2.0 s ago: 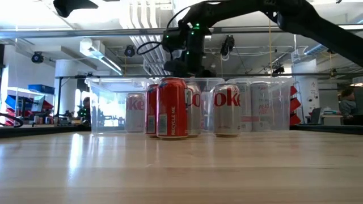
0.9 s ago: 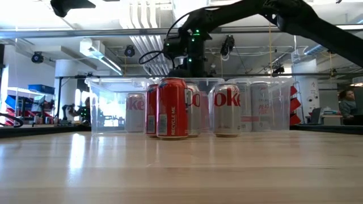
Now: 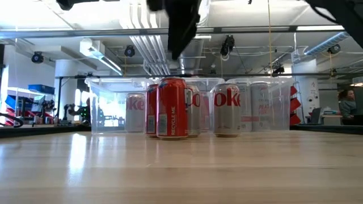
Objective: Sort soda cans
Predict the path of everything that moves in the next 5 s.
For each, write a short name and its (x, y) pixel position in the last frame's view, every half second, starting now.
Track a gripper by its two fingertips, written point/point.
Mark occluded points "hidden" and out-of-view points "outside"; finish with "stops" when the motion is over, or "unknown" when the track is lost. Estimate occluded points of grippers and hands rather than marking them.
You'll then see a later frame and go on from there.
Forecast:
red Fanta can: (172, 109) (172, 109) (172, 109) (171, 109) (184, 44) (182, 48) (181, 87) (182, 97) (182, 103) (182, 110) (182, 111)
silver Diet Coke can: (188, 111) (188, 111) (192, 111) (196, 111) stops
robot's left gripper: outside (96, 8)/outside (95, 8)/outside (94, 7)/outside (97, 5)/outside outside outside (119, 0)/outside (120, 0)/outside outside (109, 12)/outside
robot's right gripper: (173, 54)/(176, 61) (168, 76)/(173, 83) (170, 107)/(173, 110) (174, 103)/(176, 107) (187, 31)/(186, 45) (181, 47)/(186, 49) (182, 89)/(184, 89) (180, 92)/(183, 94) (180, 101)/(183, 102) (179, 99)/(183, 100) (167, 41)/(171, 48)

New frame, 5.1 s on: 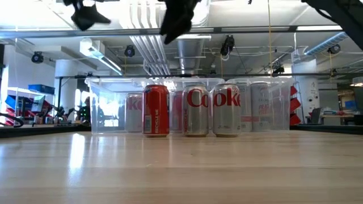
red Fanta can: (156, 111) (156, 111) (157, 111) (160, 111) (160, 111) (160, 110) (160, 109) (161, 110) (161, 110) (167, 108) (167, 50)
robot's left gripper: (108, 21)/(103, 4) (107, 48)/(104, 33) (103, 67)/(100, 53) (102, 67)/(99, 52) (107, 61)/(103, 46) (109, 58)/(105, 42) (107, 55)/(103, 38) (101, 40)/(97, 26) (102, 37)/(98, 23) (95, 28)/(91, 11) outside
robot's right gripper: (161, 36)/(164, 45) (152, 77)/(158, 79) (151, 85)/(156, 88) (152, 66)/(158, 73) (147, 76)/(154, 79) (154, 92)/(158, 92) (156, 75)/(159, 82) (152, 79)/(156, 82) (155, 100)/(160, 102) (157, 99)/(162, 101) (160, 17)/(168, 27)

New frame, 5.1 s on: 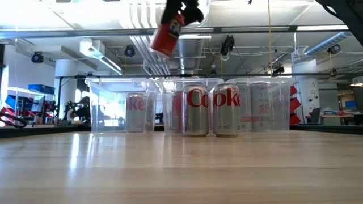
red Fanta can: (167, 35) (183, 70) (183, 86) (184, 101) (184, 110) (184, 111) hidden hidden hidden hidden hidden
robot's left gripper: outside outside (89, 9)/outside (90, 9)/outside (91, 9)/outside (91, 9)/outside (90, 9)/outside (90, 8)/outside (100, 2)/outside (103, 3)/outside (102, 12)/outside
robot's right gripper: (165, 22)/(174, 29) (175, 68)/(186, 69) (174, 80)/(185, 80) (177, 94)/(188, 93) (177, 101)/(188, 101) (171, 92)/(184, 93) (173, 89)/(186, 87) (173, 78)/(186, 79) (197, 26)/(204, 34) (221, 72)/(227, 72) (220, 90)/(225, 88)

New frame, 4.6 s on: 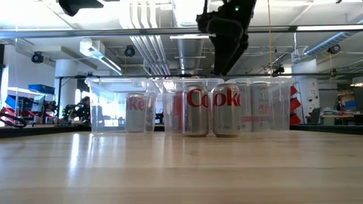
silver Diet Coke can: (227, 111) (227, 111) (227, 110) (226, 110) (229, 102) (220, 82) (191, 51) (161, 19) (143, 15) (136, 8) (137, 9)
robot's left gripper: (103, 6)/outside (102, 12)/outside (102, 12)/outside (102, 12)/outside (100, 11)/outside (89, 17)/(84, 2) (107, 2)/outside (125, 13)/outside (133, 21)/outside (147, 21)/outside (147, 12)/outside
robot's right gripper: (218, 74)/(224, 75) (221, 89)/(225, 88) (216, 77)/(221, 79) (223, 95)/(227, 96) (221, 105)/(226, 106) (205, 37)/(211, 53) (169, 0)/(177, 19) (158, 2)/(166, 21) outside/(150, 14) outside/(145, 9) outside

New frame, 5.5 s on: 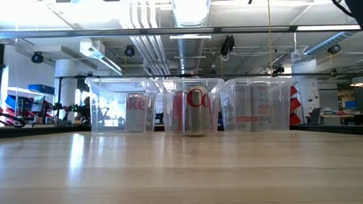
silver Diet Coke can: hidden hidden hidden (142, 1) (142, 2) (142, 2) (142, 3) (142, 3) (133, 11) (121, 36) (119, 68)
robot's left gripper: outside outside outside outside outside outside outside outside (127, 0)/outside (118, 48)/(122, 43) (113, 77)/(120, 76)
robot's right gripper: outside outside outside outside/(137, 7) outside/(146, 15) outside/(145, 13) outside/(149, 15) outside/(149, 16) outside/(166, 1) outside/(179, 7) outside/(180, 8)

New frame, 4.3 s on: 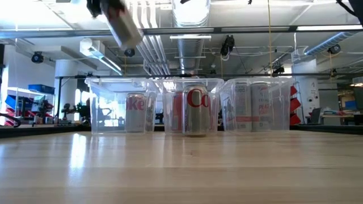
silver Diet Coke can: (121, 24) (119, 55) (117, 87) (117, 99) (116, 106) (116, 112) stops
robot's left gripper: (122, 22)/(123, 12) (114, 69)/(121, 66) (116, 86)/(123, 85) (117, 96)/(124, 96) (116, 102)/(125, 101) (116, 95)/(125, 93) (117, 55)/(124, 46) (114, 53)/(121, 41) (115, 56)/(123, 44) stops
robot's right gripper: outside/(180, 3) outside/(180, 8) outside/(180, 9) outside/(181, 9) (173, 3)/(187, 21) (176, 17)/(191, 33) (194, 54)/(221, 59) (190, 82)/(218, 85) (179, 87)/(207, 92) (185, 82)/(212, 86) (184, 89)/(211, 92)

